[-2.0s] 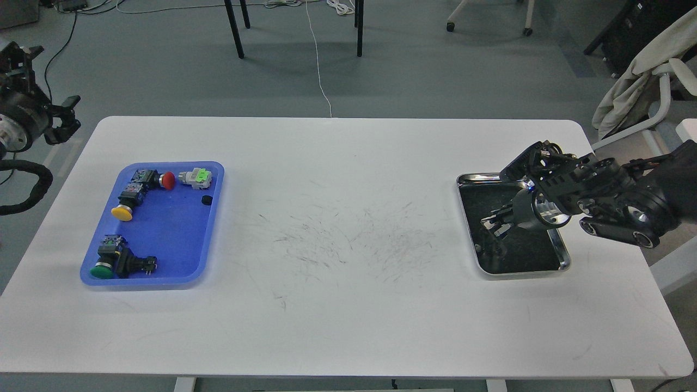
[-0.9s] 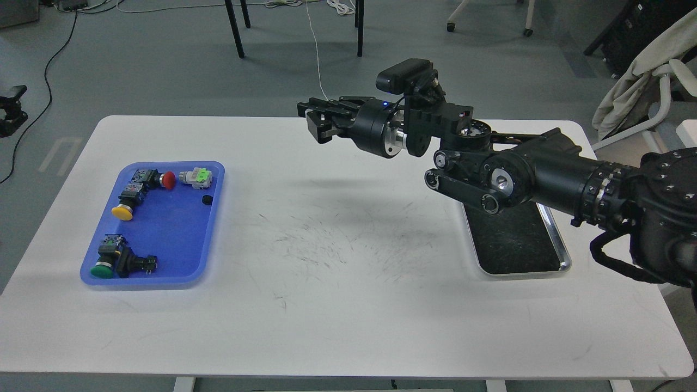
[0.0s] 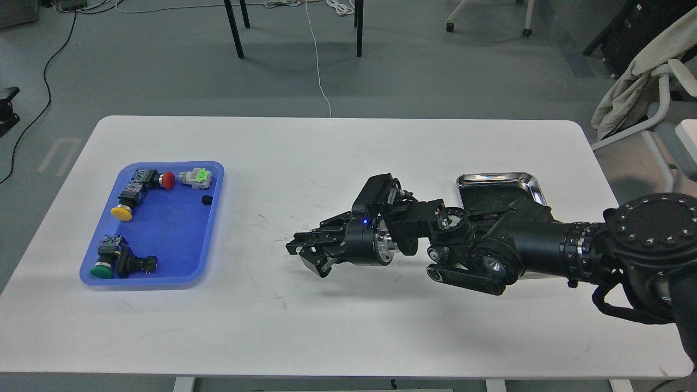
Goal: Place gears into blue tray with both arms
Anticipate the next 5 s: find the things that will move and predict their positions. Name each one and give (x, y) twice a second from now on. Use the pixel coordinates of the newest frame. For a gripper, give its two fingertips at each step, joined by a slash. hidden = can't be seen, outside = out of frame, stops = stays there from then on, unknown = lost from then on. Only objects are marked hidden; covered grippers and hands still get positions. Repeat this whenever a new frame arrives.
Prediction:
robot's left gripper: outside/(14, 87) outside/(9, 86) outside outside outside/(5, 80) (69, 35)/(83, 86) outside/(29, 50) (63, 66)/(93, 115) (144, 115)/(135, 153) (166, 151)/(143, 182) (188, 175)/(153, 189)
robot's right gripper: (300, 251)/(301, 251) (313, 264)/(313, 264) (314, 275)/(320, 266) (309, 267)/(321, 249) (297, 175)/(316, 161) (338, 25)/(363, 33) outside outside outside outside outside/(481, 0)

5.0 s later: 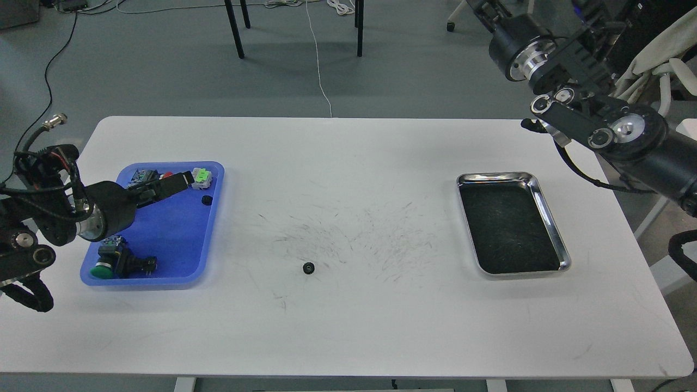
robot's left gripper: (191, 175)/(156, 188) (271, 229)/(238, 217) (322, 254)/(296, 230) (324, 273)/(306, 250) (323, 271)/(308, 249) (319, 272)/(308, 254) (318, 276)/(310, 263) (311, 267)/(310, 264) (282, 224)/(280, 223) (185, 177)/(182, 176) (171, 204)/(169, 203)
robot's right gripper: outside/(481, 1) outside/(474, 6) outside/(475, 10) outside/(477, 9) outside/(478, 10) outside/(477, 12) outside/(477, 15) outside/(479, 16) (458, 1)/(480, 19) (467, 2)/(488, 26) (533, 30)/(528, 73)

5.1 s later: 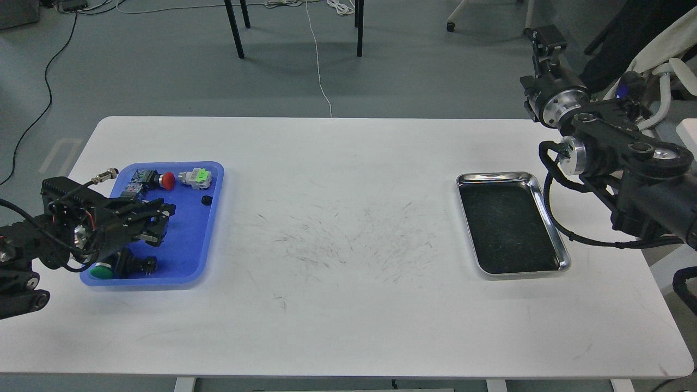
robot's left gripper: (173, 208)/(171, 207) (184, 219)/(181, 218) (178, 218)/(173, 215) (185, 217)/(170, 209) (169, 178)/(131, 168) (147, 89)/(119, 111) (117, 20)/(121, 64) (116, 10)/(135, 59) (137, 47)/(158, 95) (113, 22)/(152, 68) (123, 36)/(163, 77)
robot's right gripper: (539, 38)/(528, 82) (544, 47)/(526, 90) (538, 54)/(521, 97) (538, 55)/(520, 97) (540, 51)/(522, 94) (539, 50)/(519, 92) (544, 48)/(521, 91) (541, 56)/(509, 96) (517, 65)/(487, 105) (517, 56)/(486, 96) (524, 53)/(490, 93)

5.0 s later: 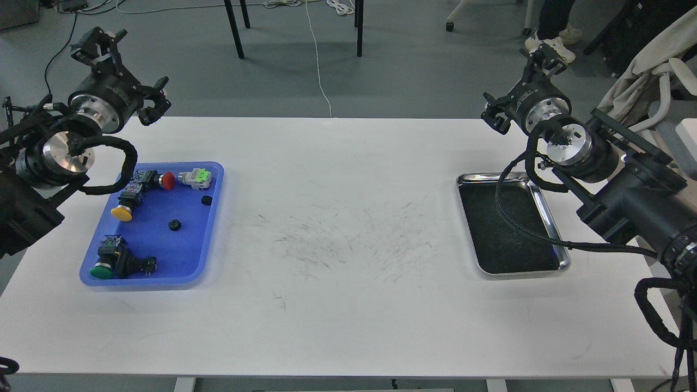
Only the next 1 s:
robot's left gripper: (124, 36)/(164, 77) (124, 38)/(164, 78) (137, 58)/(172, 98)

